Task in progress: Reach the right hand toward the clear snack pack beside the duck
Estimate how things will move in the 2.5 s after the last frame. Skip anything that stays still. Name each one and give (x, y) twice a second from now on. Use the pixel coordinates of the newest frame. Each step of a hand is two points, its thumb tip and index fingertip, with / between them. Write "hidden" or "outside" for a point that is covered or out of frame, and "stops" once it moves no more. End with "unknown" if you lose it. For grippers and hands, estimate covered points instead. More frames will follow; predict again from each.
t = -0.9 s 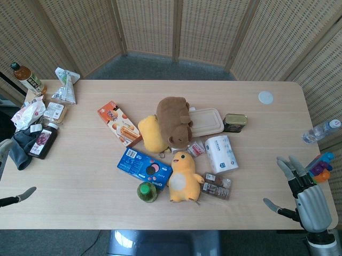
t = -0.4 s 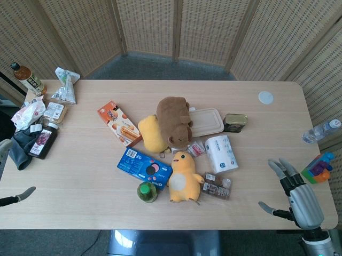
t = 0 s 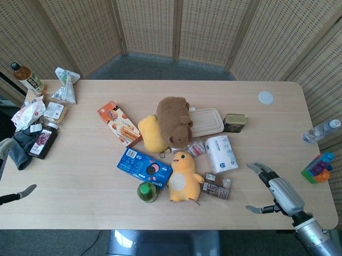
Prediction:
white wrapped tissue roll: (221, 154) (221, 154) (219, 152) (217, 146) stops
left robot hand: (36, 185)/(14, 140) (35, 185)/(13, 140) (34, 184)/(11, 139) (31, 184)/(8, 139) stops
right robot hand: (246, 207)/(247, 165) (239, 199)/(240, 163) (226, 202)/(227, 168) (222, 198)/(224, 164) (226, 202)/(222, 172) (224, 197)/(222, 174)

